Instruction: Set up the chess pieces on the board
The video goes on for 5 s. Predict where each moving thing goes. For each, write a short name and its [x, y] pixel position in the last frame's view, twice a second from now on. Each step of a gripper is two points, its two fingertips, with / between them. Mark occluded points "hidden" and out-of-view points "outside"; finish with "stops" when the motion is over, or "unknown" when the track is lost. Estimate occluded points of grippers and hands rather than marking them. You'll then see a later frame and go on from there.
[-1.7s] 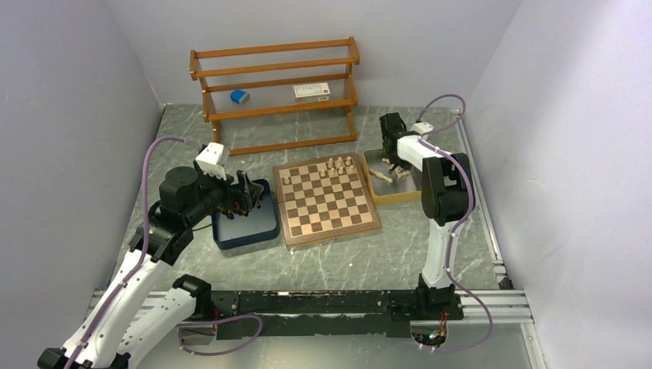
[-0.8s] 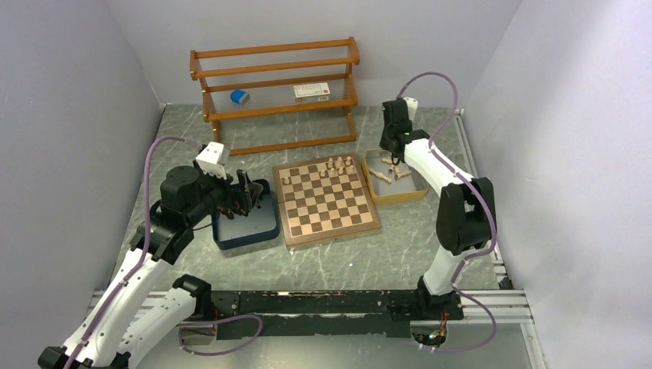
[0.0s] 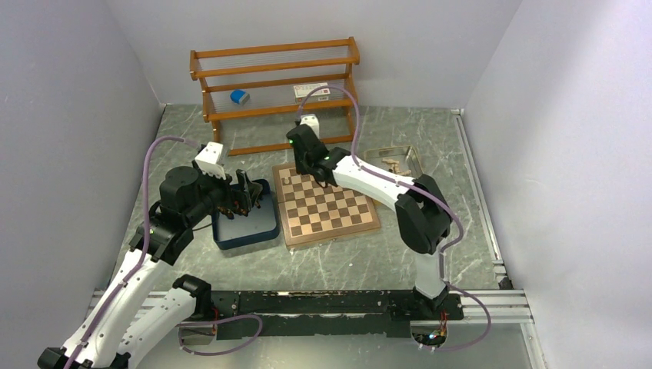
robot's right gripper: [301, 163]/[304, 163] [305, 168]/[308, 167] [309, 170]/[312, 170] [312, 170]/[315, 170] stops

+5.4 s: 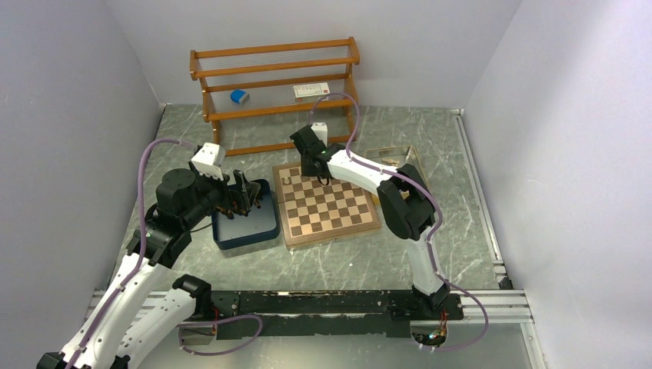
robot's left gripper: [230, 176]/[259, 184] [232, 177]/[260, 185] [233, 177]/[261, 185] [233, 177]/[261, 185] [233, 177]/[261, 185] [233, 177]/[261, 185] [233, 178]/[261, 185] [233, 178]/[261, 185] [233, 177]/[261, 185] [238, 180]/[265, 186] [252, 182]/[274, 185]
robot's right gripper: [309, 171]/[318, 170] [318, 145]/[329, 146] [373, 144]/[378, 144] [395, 153]/[401, 153] [385, 158]/[391, 155] [380, 169]/[387, 164] [380, 173]/[386, 168] [379, 177]/[384, 173] [381, 173]/[384, 171] [378, 162]/[381, 160] [353, 163]/[356, 160]

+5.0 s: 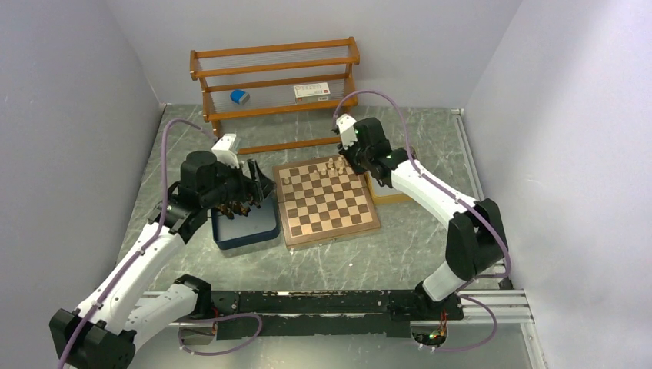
tall light wooden chess piece: hidden [307, 180] [301, 180] [298, 181] [296, 180] [289, 166] hidden hidden hidden hidden hidden
robot's left gripper: [254, 181]/[276, 184] [276, 171]/[293, 172] [289, 174]/[300, 174] [292, 176]/[300, 176] [295, 176]/[296, 176] [288, 162]/[289, 162] [301, 156]/[302, 156] [307, 162]/[308, 162] [306, 167]/[307, 167] stops
robot's right gripper: [349, 163]/[353, 161] [310, 184]/[313, 181] [303, 183]/[306, 180] [301, 184]/[303, 181] [300, 188]/[303, 185] [309, 191]/[313, 188] [331, 180]/[335, 178] [344, 179]/[348, 178] [346, 181]/[349, 180] stops

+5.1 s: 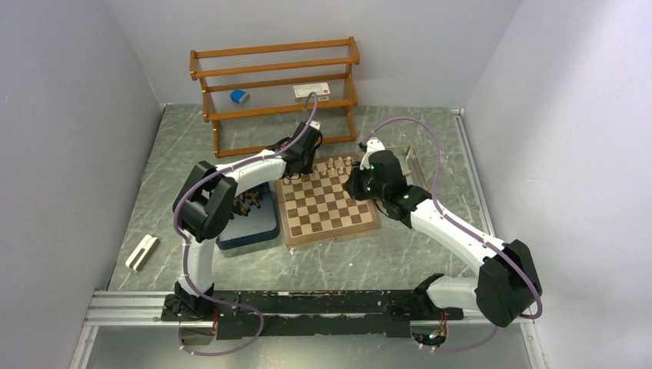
tall light wooden chess piece: hidden hidden hidden [327, 176] [323, 170] [321, 166] [321, 169] [320, 183] [314, 209] hidden hidden
robot's left gripper: [304, 166]/[307, 167] [302, 165]/[310, 167] [303, 150]/[315, 152] [304, 161]/[317, 166] [313, 168]/[325, 175] [321, 171]/[329, 175] [321, 171]/[324, 173] [313, 191]/[316, 193] [308, 208]/[311, 210] [311, 214]/[314, 216] [312, 209]/[315, 211]
robot's right gripper: [346, 185]/[350, 185] [346, 185]/[350, 185] [343, 185]/[346, 185] [327, 171]/[330, 172] [321, 159]/[323, 162] [321, 161]/[322, 164] [322, 162]/[324, 165] [329, 168]/[338, 166] [319, 201]/[327, 182] [317, 208]/[319, 187] [313, 211]/[313, 201]

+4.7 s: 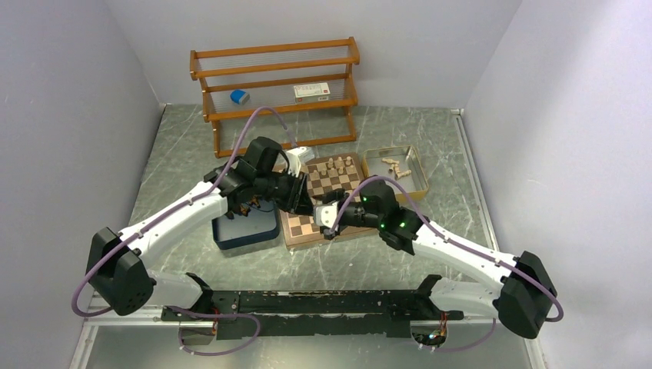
tall light wooden chess piece: hidden hidden hidden [310, 187] [309, 182] [308, 178] [310, 162] hidden hidden [321, 163] [321, 164]
robot's left gripper: [313, 211]/[316, 213] [307, 201]/[310, 203] [303, 190]/[307, 192] [304, 184]/[307, 186] [303, 182]/[308, 185] [303, 177]/[305, 178] [306, 160]/[309, 161] [316, 146]/[319, 147] [325, 148]/[328, 149] [325, 155]/[327, 156] [324, 160]/[327, 161]
robot's right gripper: [313, 217]/[313, 198] [311, 205]/[311, 199] [305, 198]/[307, 193] [305, 193]/[307, 188] [304, 192]/[307, 187] [301, 194]/[311, 180] [326, 181]/[344, 173] [353, 175]/[379, 179] [358, 175]/[385, 180] stops

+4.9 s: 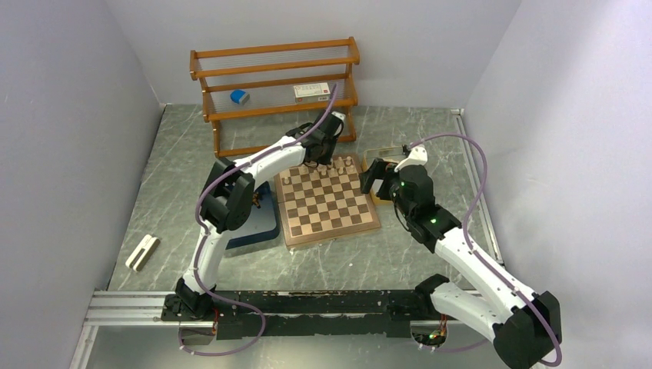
robot's left gripper: [324, 159]/[327, 161] [324, 160]/[327, 161] [323, 160]/[329, 162] [320, 160]/[328, 163] [316, 157]/[328, 161] [297, 132]/[314, 135] [269, 164]/[294, 173] [256, 184]/[280, 194] [253, 184]/[278, 194] stops
robot's right gripper: [361, 174]/[389, 177] [361, 174]/[389, 177] [360, 174]/[388, 177] [360, 179]/[387, 182] [358, 181]/[385, 184] [366, 168]/[394, 174] [362, 170]/[379, 171] [375, 157]/[385, 159] [393, 162]/[400, 165] [389, 171]/[394, 173] [389, 168]/[396, 170]

